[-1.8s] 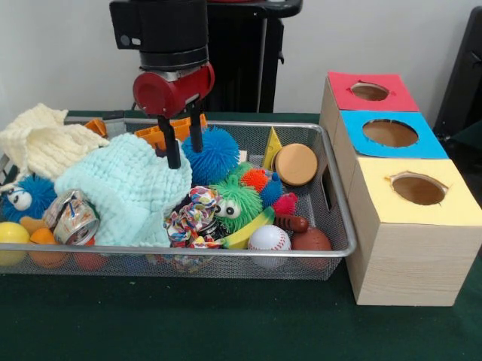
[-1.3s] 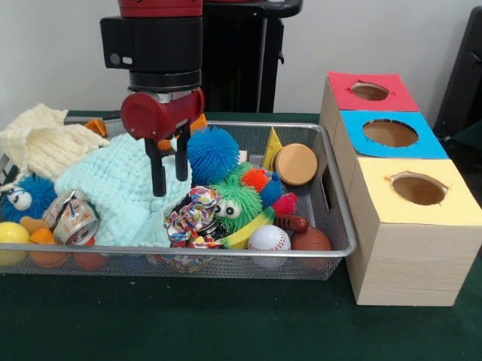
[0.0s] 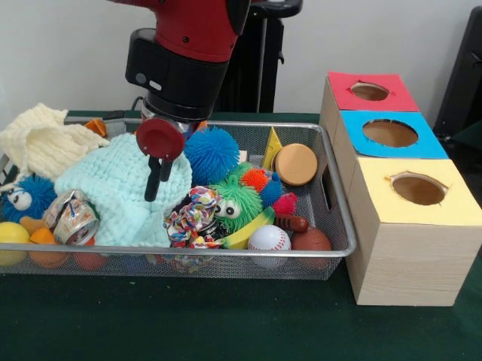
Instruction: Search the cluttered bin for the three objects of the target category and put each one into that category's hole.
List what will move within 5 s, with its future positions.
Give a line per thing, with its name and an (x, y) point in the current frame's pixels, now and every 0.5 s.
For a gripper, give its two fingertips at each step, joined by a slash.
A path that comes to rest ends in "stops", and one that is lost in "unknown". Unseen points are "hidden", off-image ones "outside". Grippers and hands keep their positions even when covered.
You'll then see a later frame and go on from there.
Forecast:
mint green cloth: (126, 190) (126, 190) (126, 190) (126, 191) (126, 191) (126, 190) (126, 189) (127, 181) (142, 162) (173, 140) (194, 129)
gripper: (162, 184)/(154, 200) (155, 189)/(147, 206) (149, 188)/(142, 206) (151, 197)/(145, 215) (151, 199)/(145, 217) (146, 207)/(146, 207) (146, 203)/(146, 203) (141, 150)/(141, 150) (159, 112)/(159, 112) (193, 78)/(193, 78) (198, 65)/(198, 65)

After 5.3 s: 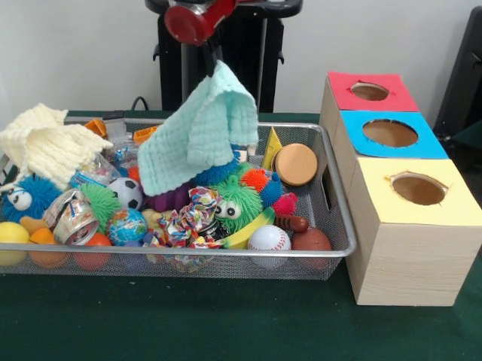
mint green cloth: (200, 132) (240, 145) (264, 178) (268, 184) stops
gripper: (224, 76)/(224, 76) (276, 88)/(276, 88) (305, 81)/(301, 95) (309, 82)/(305, 97) (290, 92)/(285, 107) (253, 113)/(244, 129) (230, 134)/(219, 150) (222, 141)/(212, 156) (208, 162)/(198, 177) (195, 184)/(185, 199) (185, 204)/(175, 220)

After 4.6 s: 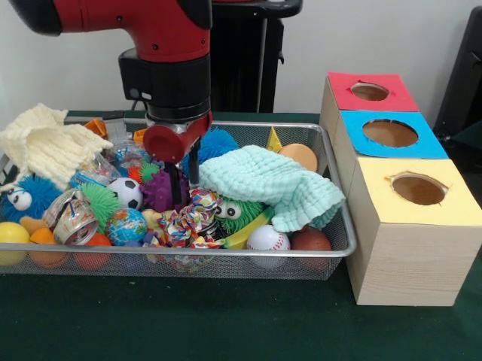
gripper: (194, 187)/(183, 202) (184, 206)/(175, 222) (183, 223)/(175, 238) (183, 223)/(176, 239) (160, 214)/(152, 229) (143, 203)/(131, 217) (153, 204)/(142, 219) (160, 206)/(150, 222) (167, 210)/(157, 227) (165, 214)/(155, 231) (163, 219)/(156, 232)

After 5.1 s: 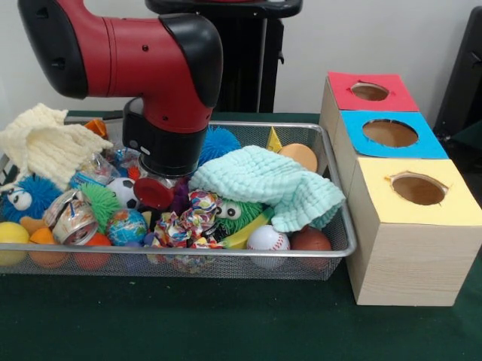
yellow plush duck: (160, 224) (160, 224) (158, 214) (151, 185) (168, 157) (226, 121) (265, 94) (303, 78) (337, 66) (364, 61) (386, 65)
globe ball: (127, 228) (127, 228) (124, 224) (131, 221) (140, 220) stops
gripper: (162, 221)/(157, 230) (160, 224)/(160, 224) (156, 213)/(156, 213) (142, 181)/(142, 181) (162, 152)/(162, 152) (223, 117)/(223, 117) (261, 89)/(261, 89) (298, 77)/(298, 77) (336, 61)/(336, 61) (357, 62)/(357, 62) (386, 67)/(386, 67)

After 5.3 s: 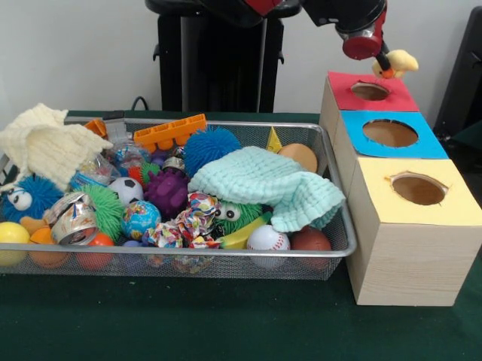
yellow plush duck: (396, 64) (387, 68) (381, 70) (378, 71) (377, 72) (377, 85) (376, 86) (372, 90) stops
gripper: (390, 64)/(390, 64) (381, 67)/(381, 67) (375, 68)/(375, 68) (372, 70)/(372, 70) (371, 71)/(371, 71) (370, 63)/(367, 80) (368, 63)/(365, 81) (364, 63)/(361, 81) (357, 65)/(353, 82) (359, 66)/(354, 83) (358, 74)/(358, 74)

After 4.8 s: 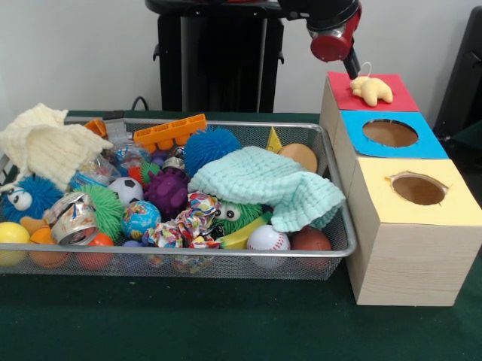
gripper: (358, 72)/(357, 76) (360, 73)/(360, 73) (367, 73)/(367, 73) (372, 73)/(372, 73) (368, 74)/(368, 74) (366, 76)/(366, 76) (369, 80)/(369, 80) (367, 84)/(367, 84) stops

